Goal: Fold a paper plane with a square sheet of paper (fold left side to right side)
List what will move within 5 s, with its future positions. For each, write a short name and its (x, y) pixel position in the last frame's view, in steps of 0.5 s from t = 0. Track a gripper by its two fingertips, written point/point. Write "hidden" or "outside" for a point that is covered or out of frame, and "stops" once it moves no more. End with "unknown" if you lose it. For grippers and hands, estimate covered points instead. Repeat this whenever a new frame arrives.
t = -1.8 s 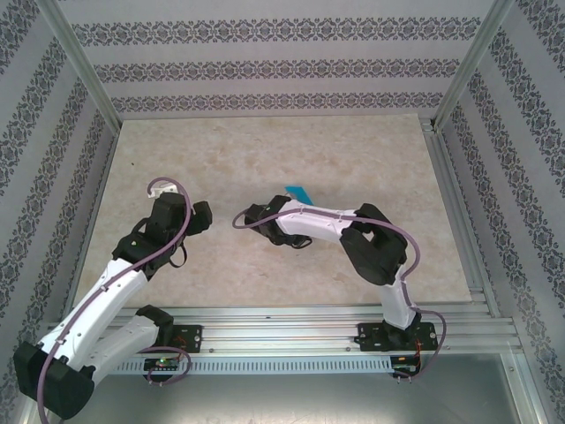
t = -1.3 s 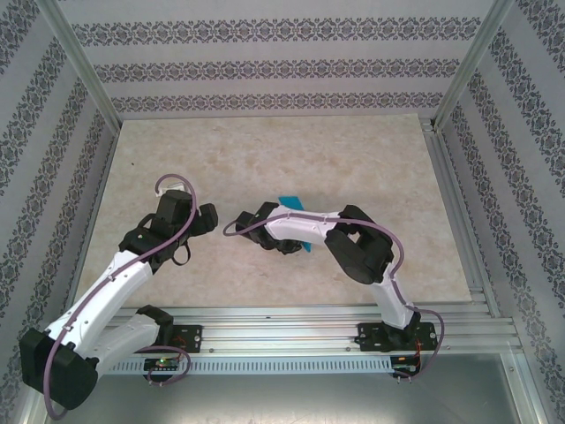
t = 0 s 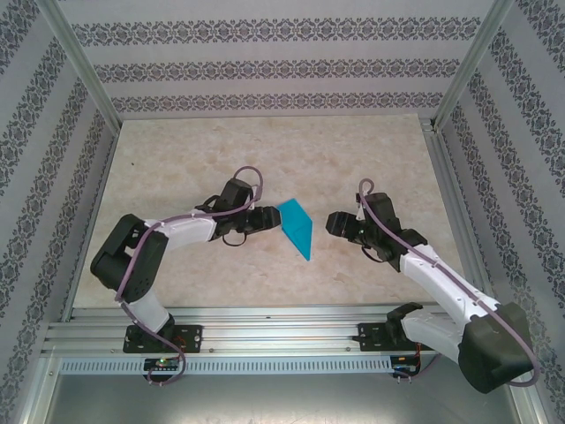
blue folded paper: (296, 226) (296, 226) (289, 222) (289, 227) (290, 231) (288, 235) (287, 238) stops
robot's left gripper: (265, 225)/(279, 221) (280, 220)/(287, 217) (282, 214)/(283, 214) (282, 217)/(282, 217) (282, 220)/(282, 220) (280, 221)/(281, 221) (251, 214)/(266, 219) (269, 256)/(285, 268) (280, 253)/(296, 266) (275, 253)/(287, 261) (278, 257)/(282, 260)
robot's right gripper: (329, 222)/(347, 228) (331, 222)/(347, 228) (325, 224)/(335, 228) (309, 219)/(315, 221) (301, 218)/(305, 220) (302, 218)/(302, 218) (300, 224)/(300, 224) (302, 226)/(302, 226) (302, 229)/(302, 229) stops

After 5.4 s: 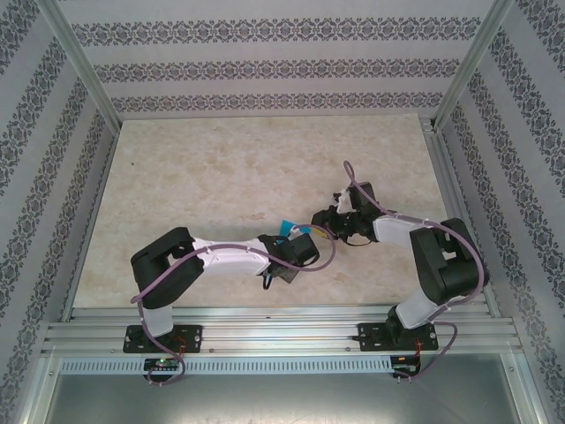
blue folded paper: (289, 242) (290, 241) (290, 241) (289, 240) (288, 239) (287, 238) (285, 236) (284, 234) (281, 232) (278, 228) (277, 228)
robot's left gripper: (283, 262)/(283, 263) (285, 258)/(285, 258) (287, 255)/(287, 255) (285, 257)/(286, 257) (285, 256)/(285, 256) (285, 255)/(287, 255) (277, 247)/(284, 246) (273, 234)/(280, 232) (279, 233)/(284, 231) (276, 227)/(276, 227) (274, 227)/(275, 227)
robot's right gripper: (309, 226)/(312, 229) (318, 230)/(323, 234) (310, 233)/(315, 236) (294, 235)/(298, 237) (286, 239)/(289, 241) (285, 239)/(287, 241) (284, 238)/(286, 240) (284, 238)/(286, 239) (283, 237)/(285, 239) (283, 238)/(286, 240) (296, 218)/(298, 220)

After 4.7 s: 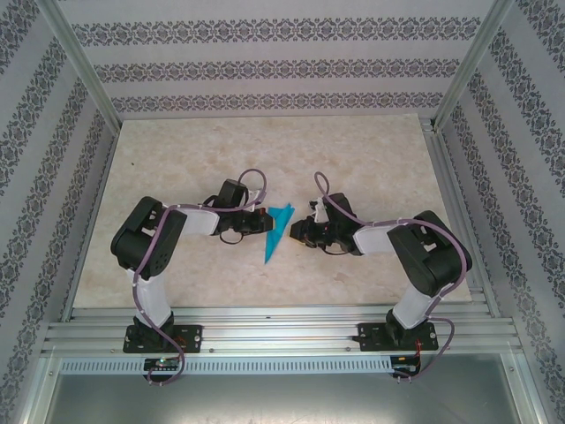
robot's right gripper: (288, 235)/(291, 237) (297, 206)/(298, 207) (295, 213)/(295, 213) (291, 212)/(291, 212) stops

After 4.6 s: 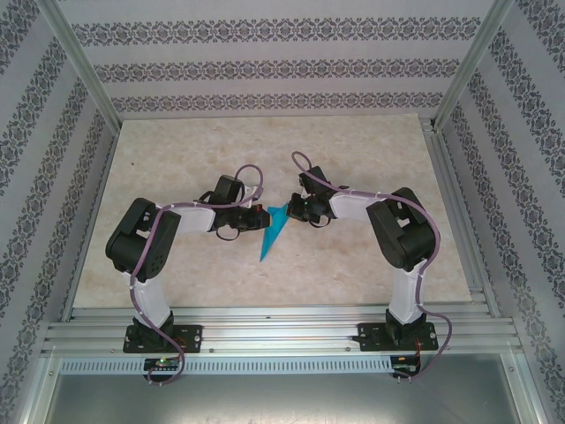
robot's left gripper: (271, 223)/(271, 223) (271, 223)/(272, 223) (271, 221)/(271, 221) (269, 221)/(270, 221) (266, 220)/(272, 219) (258, 231)/(272, 235) (255, 241)/(271, 248) (258, 237)/(270, 244) (261, 239)/(267, 242) (263, 239)/(267, 240) (266, 239)/(269, 240)

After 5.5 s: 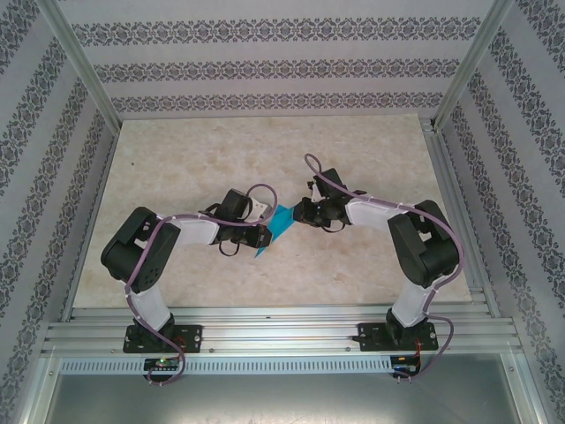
robot's left gripper: (269, 240)/(271, 240) (270, 240)/(272, 241) (271, 241)/(274, 242) (269, 236)/(276, 238) (273, 229)/(275, 230) (274, 229)/(275, 230) (273, 229)/(273, 230) (273, 229)/(274, 229) (273, 229)/(274, 229) (264, 222)/(270, 223) (265, 229)/(269, 230)
robot's right gripper: (294, 218)/(298, 219) (279, 218)/(283, 220) (279, 222)/(282, 224) (280, 223)/(283, 225) (280, 223)/(283, 225) (280, 224)/(283, 225) (281, 225)/(284, 226) (279, 224)/(281, 225) (280, 227)/(282, 228) stops

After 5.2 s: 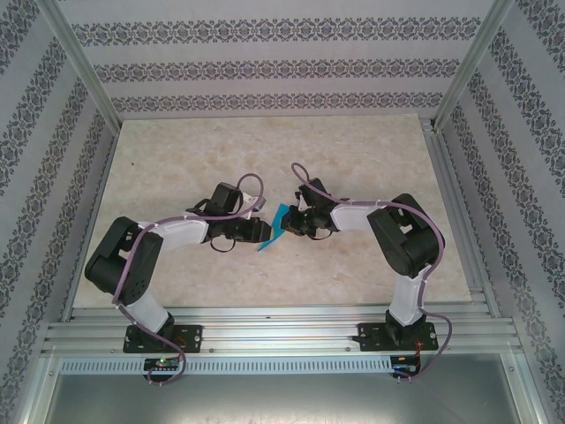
robot's left gripper: (269, 236)/(273, 236) (274, 240)/(278, 240) (271, 243)/(275, 243) (271, 247)/(274, 247) stops
robot's right gripper: (282, 228)/(283, 229) (282, 228)/(283, 229) (282, 228)/(283, 229) (281, 228)/(283, 228) (279, 225)/(280, 226) (275, 233)/(276, 234) (276, 234)/(277, 234) (291, 222)/(292, 222) (306, 209)/(308, 209) (292, 212)/(294, 212) (280, 223)/(282, 224)

